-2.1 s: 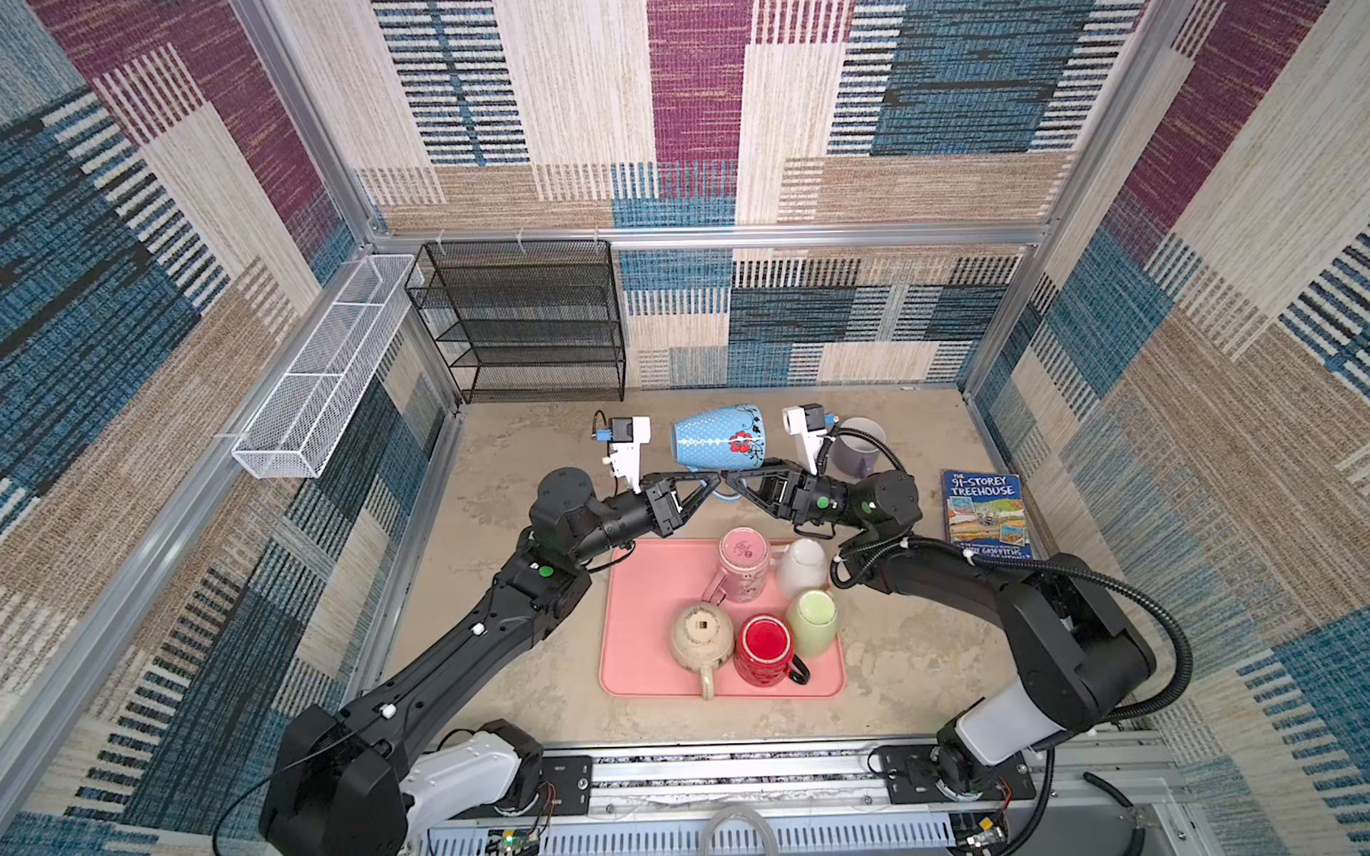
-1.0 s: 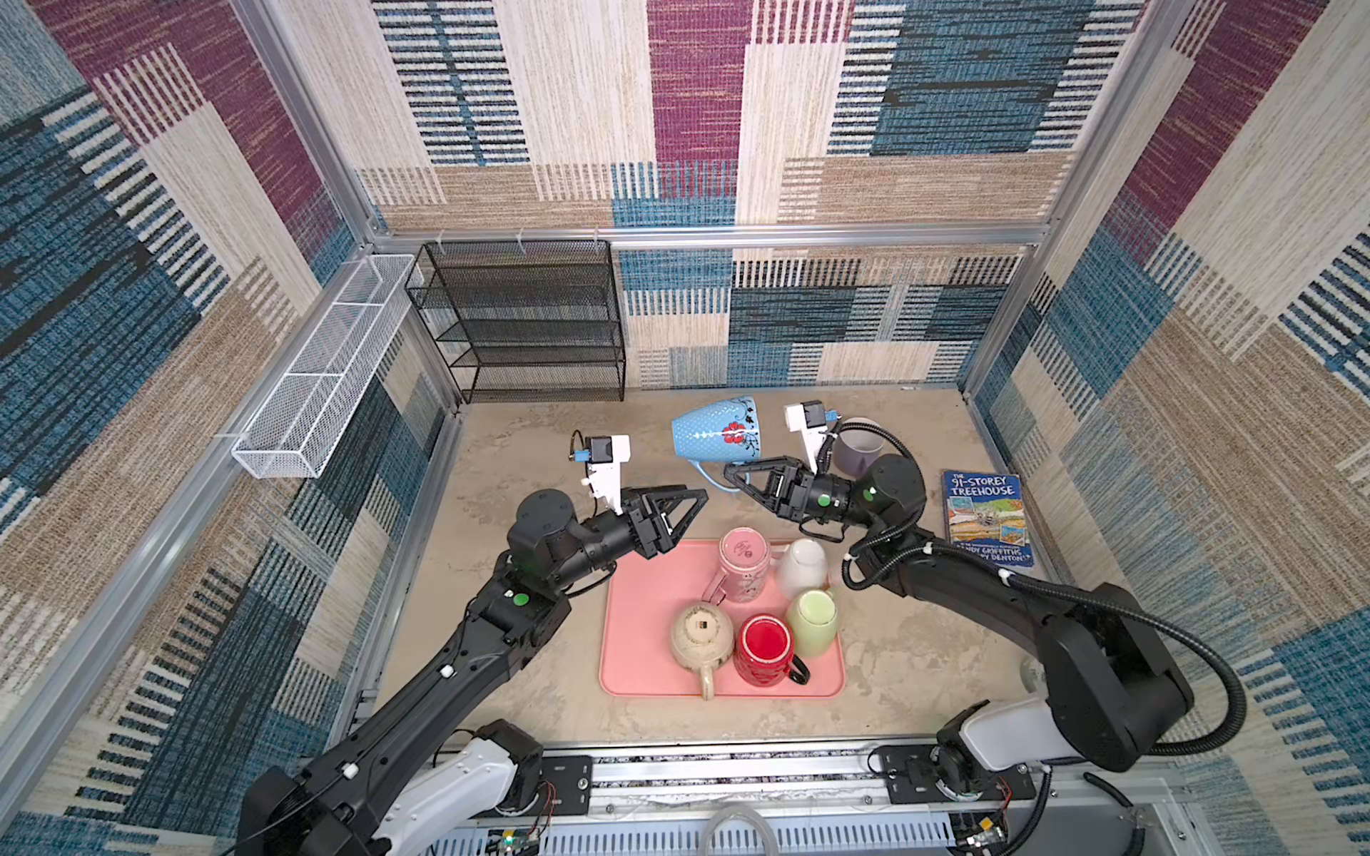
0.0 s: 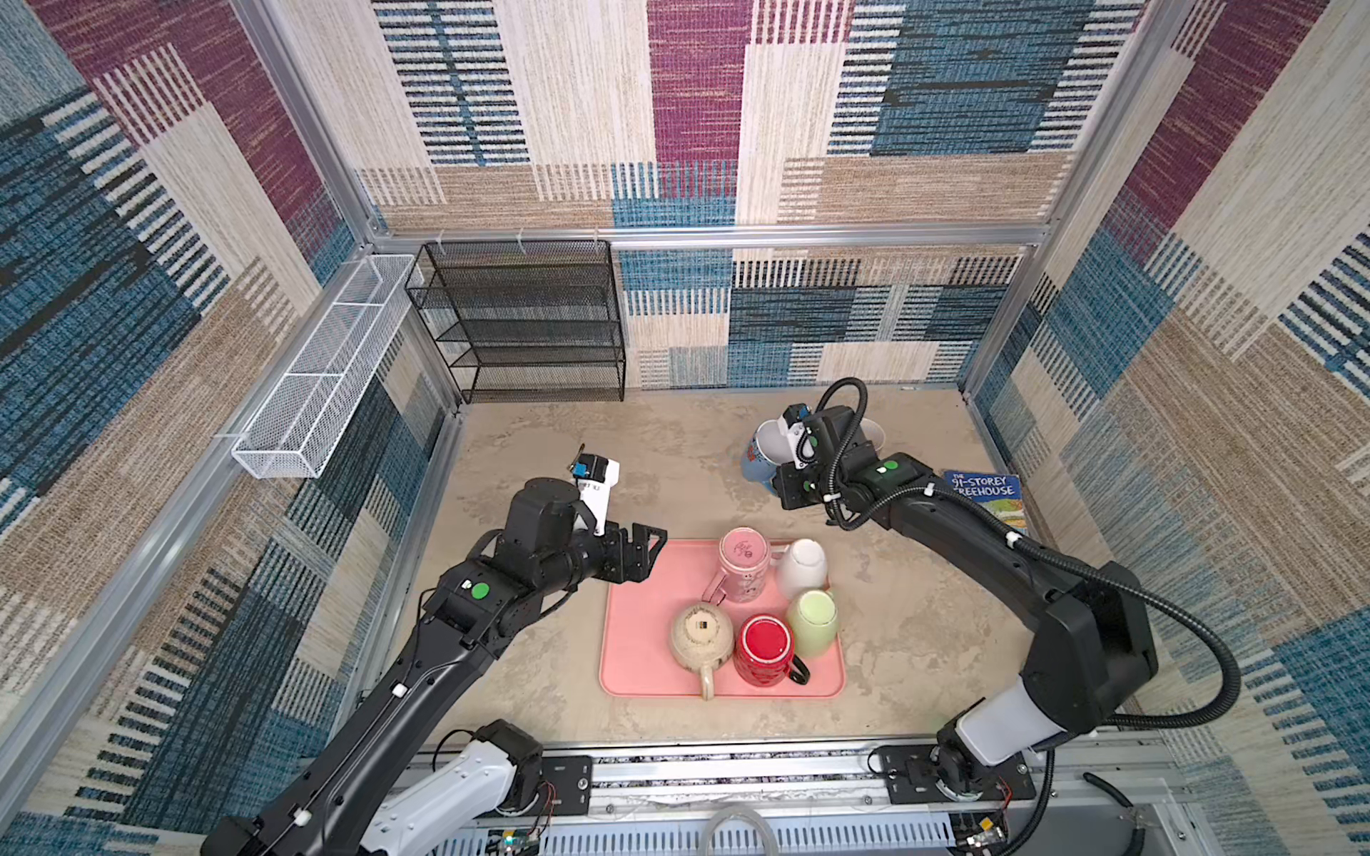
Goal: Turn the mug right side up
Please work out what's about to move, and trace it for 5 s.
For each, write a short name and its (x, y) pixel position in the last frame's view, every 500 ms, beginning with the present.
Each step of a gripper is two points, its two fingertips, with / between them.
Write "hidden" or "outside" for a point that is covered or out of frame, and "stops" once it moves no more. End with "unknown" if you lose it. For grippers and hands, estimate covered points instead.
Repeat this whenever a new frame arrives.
blue floral mug: (768, 449) (805, 445) stops
robot's left gripper: (618, 527)/(665, 536) (611, 542)/(660, 553) (609, 546)/(657, 558) (608, 545)/(656, 557) (608, 545)/(655, 557) (608, 546)/(655, 557) (610, 544)/(656, 555) (619, 544)/(664, 560) (632, 563)/(675, 584) (647, 577)/(687, 599) (672, 587)/(703, 605)
robot's right gripper: (774, 482)/(782, 480) (810, 472)/(818, 471) (820, 471)/(827, 470) (821, 465)/(828, 464) (821, 466)/(828, 465) (816, 465)/(825, 464) (810, 463)/(837, 460) (806, 463)/(842, 458) (805, 474)/(837, 465) (809, 495)/(838, 491) (807, 504)/(837, 502)

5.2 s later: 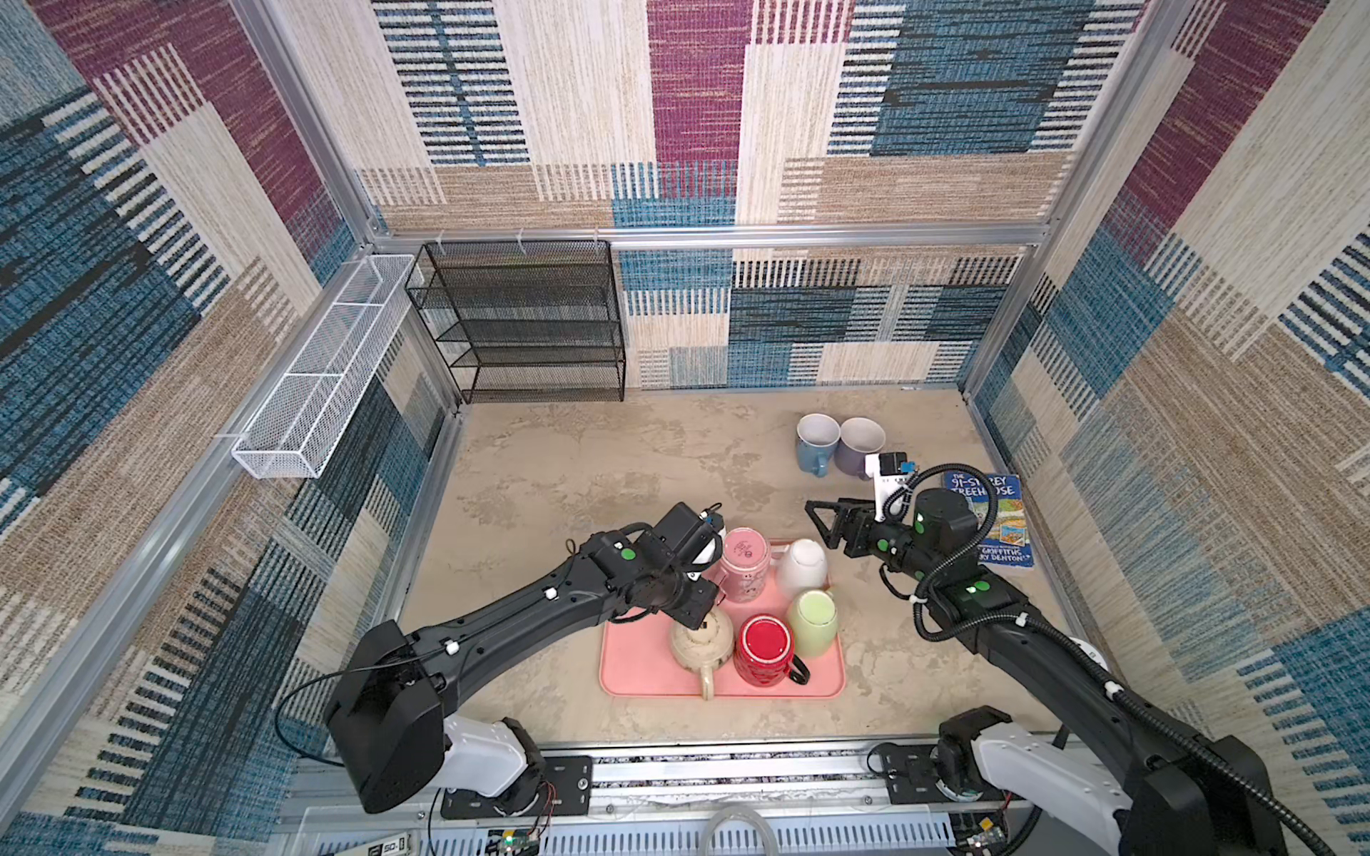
pink patterned mug: (743, 565) (743, 565) (744, 565) (745, 564) (743, 559) (736, 549) (721, 530) (704, 509) (704, 479) (707, 463) (710, 446)
robot's left gripper: (682, 589)/(711, 607) (701, 578)/(726, 594) (712, 577)/(730, 589) (718, 578)/(732, 587) (720, 578)/(728, 583) (713, 571)/(722, 577) (703, 549)/(713, 555) (685, 539)/(694, 543) (691, 513)/(699, 515) (701, 489)/(706, 491) (703, 482)/(707, 484)
robot's right gripper: (807, 505)/(837, 503) (808, 506)/(838, 504) (809, 509)/(839, 506) (808, 511)/(838, 509) (808, 512)/(838, 509) (807, 512)/(837, 509) (805, 512)/(833, 505) (796, 535)/(814, 520) (776, 557)/(782, 534) (756, 533)/(754, 517) (738, 515)/(731, 501)

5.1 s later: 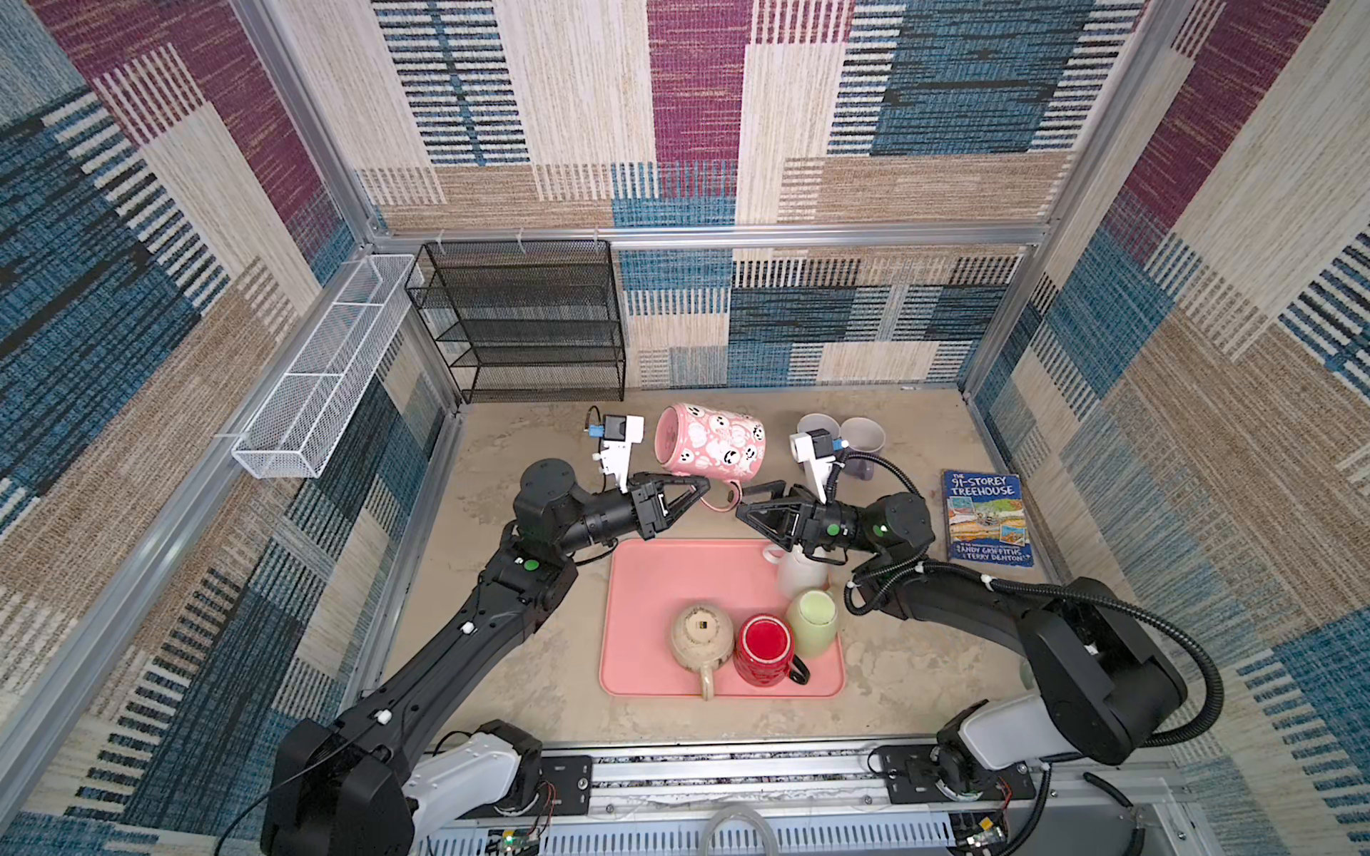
pink patterned mug: (711, 443) (709, 436) (707, 434) (705, 436) (712, 436) (725, 434) (740, 434) (755, 443) (761, 443) stops
robot's left gripper: (703, 481)/(707, 483) (704, 476)/(708, 477) (706, 472)/(709, 474) (704, 475)/(709, 480) (674, 488)/(698, 500) (635, 509)/(678, 516) (598, 528)/(653, 535) (584, 539)/(641, 552) stops
robot's right gripper: (738, 510)/(730, 497) (729, 487)/(722, 480) (718, 475)/(715, 474) (719, 475)/(716, 473) (721, 474)/(721, 471) (731, 467)/(735, 464) (757, 462)/(766, 461) (764, 463)/(774, 461) stops

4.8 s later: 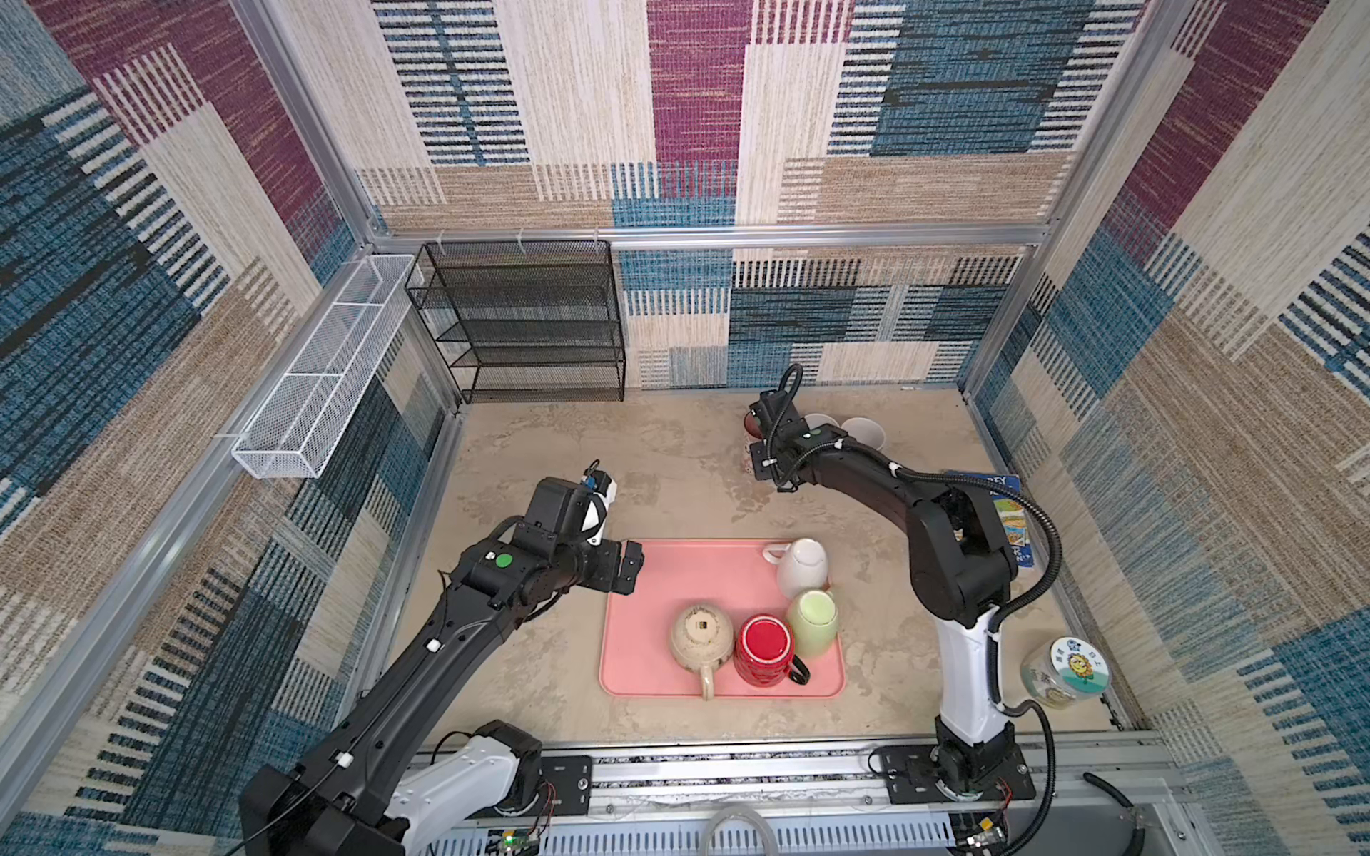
robot's left gripper: (585, 548)/(642, 561) (587, 548)/(642, 561) (614, 536)/(665, 554) (681, 522)/(721, 551) (732, 526)/(762, 559) (771, 534)/(796, 569) (787, 538)/(809, 570) (778, 549)/(796, 575) (778, 561)/(786, 573) (775, 541)/(793, 568) (774, 558)/(784, 573)
robot's right gripper: (771, 457)/(780, 455) (772, 463)/(789, 460) (771, 456)/(803, 451) (784, 474)/(822, 470) (809, 508)/(845, 506) (820, 520)/(852, 519) (830, 529)/(863, 531) stops

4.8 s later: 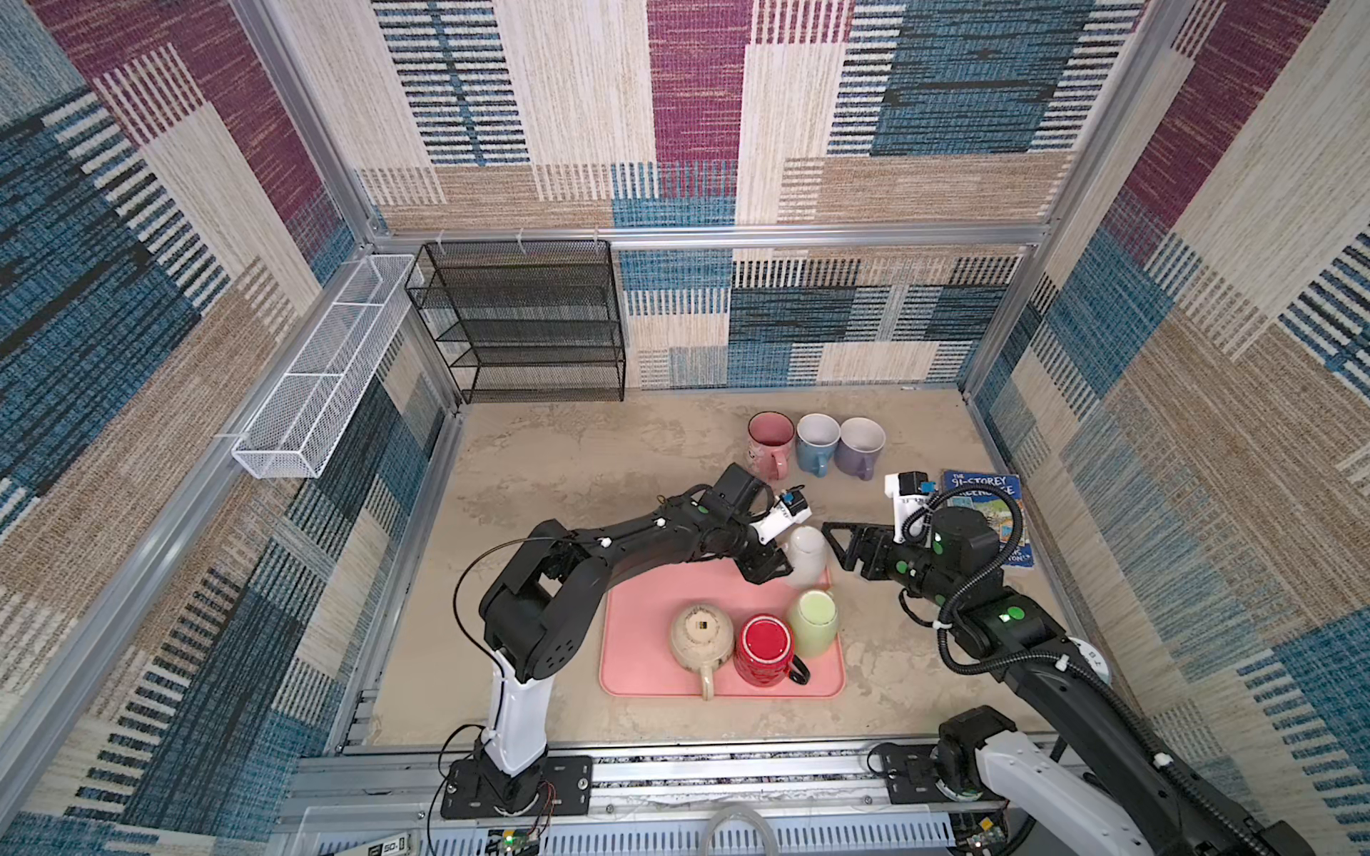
white mug: (803, 559) (803, 560) (803, 559) (803, 557) (804, 555) (799, 554) (784, 553) (755, 528) (726, 496) (714, 467) (709, 444)
robot's left gripper: (776, 550)/(790, 572) (769, 553)/(783, 572) (769, 549)/(782, 567) (775, 555)/(784, 568) (775, 558)/(782, 569) (773, 558)/(777, 563) (751, 564)/(756, 569) (728, 540)/(734, 545) (700, 522)/(706, 524) (701, 494)/(705, 495) (698, 474)/(701, 476)
robot's right gripper: (823, 527)/(857, 529) (822, 531)/(856, 532) (823, 530)/(857, 531) (823, 528)/(858, 529) (823, 528)/(857, 529) (824, 529)/(858, 530) (826, 529)/(859, 528) (815, 530)/(844, 522) (796, 549)/(812, 533) (773, 544)/(777, 528) (749, 498)/(749, 489)

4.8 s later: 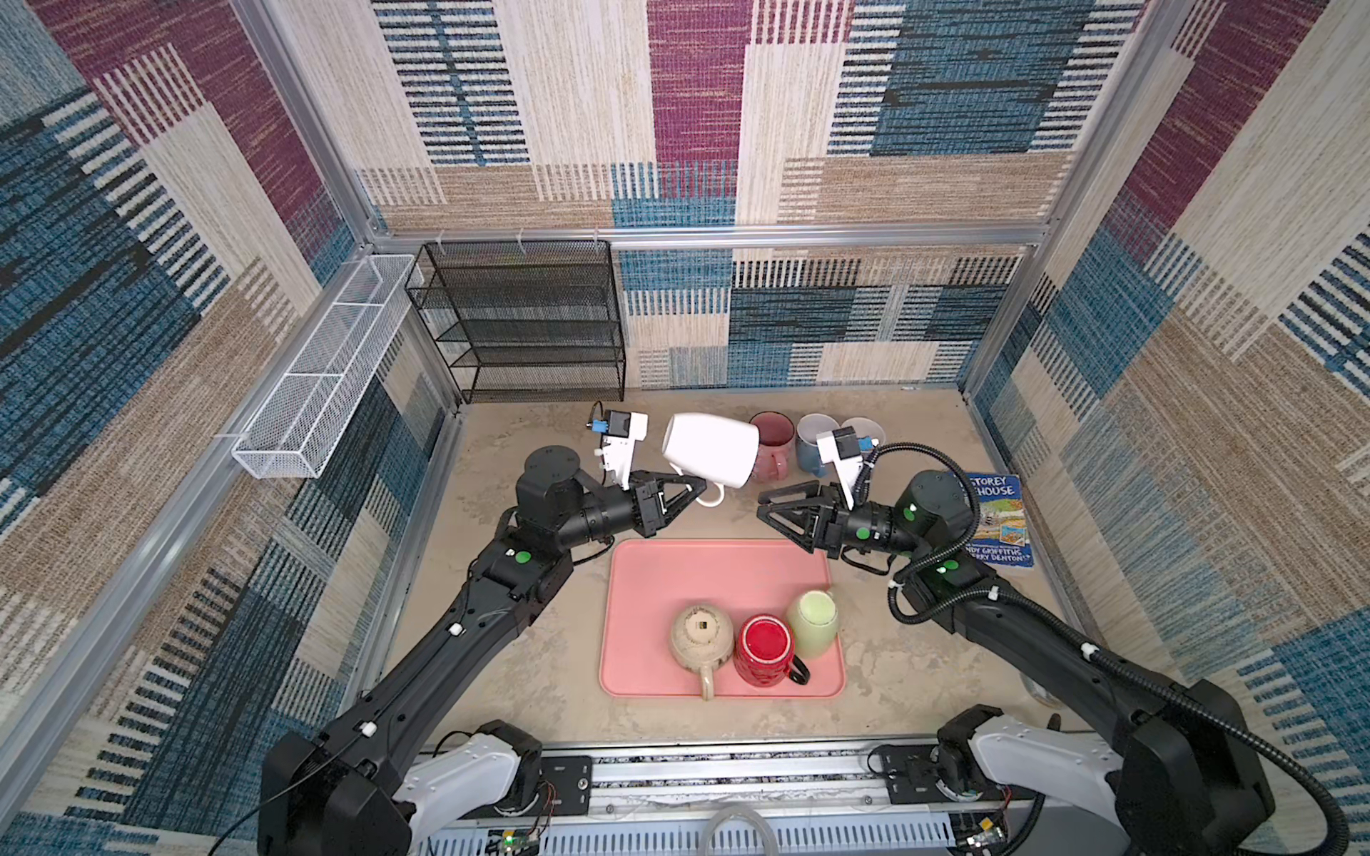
white mug: (711, 449) (706, 437) (705, 433) (698, 427) (693, 423) (692, 414) (692, 405) (701, 411) (706, 422) (712, 433) (720, 441)
robot's left gripper: (700, 482)/(704, 483) (698, 470)/(701, 471) (699, 467)/(702, 469) (698, 465)/(701, 467) (695, 462)/(697, 463) (674, 476)/(690, 480) (617, 483)/(655, 490) (572, 532)/(625, 534) (555, 543)/(610, 545) stops
robot's right gripper: (759, 511)/(760, 499) (732, 493)/(732, 484) (713, 482)/(712, 474) (707, 475)/(706, 469) (700, 468)/(700, 466) (704, 464)/(705, 462) (701, 436)/(704, 435) (710, 444)/(716, 443) (711, 455)/(717, 454) (718, 460)/(724, 457) (729, 469)/(735, 467)

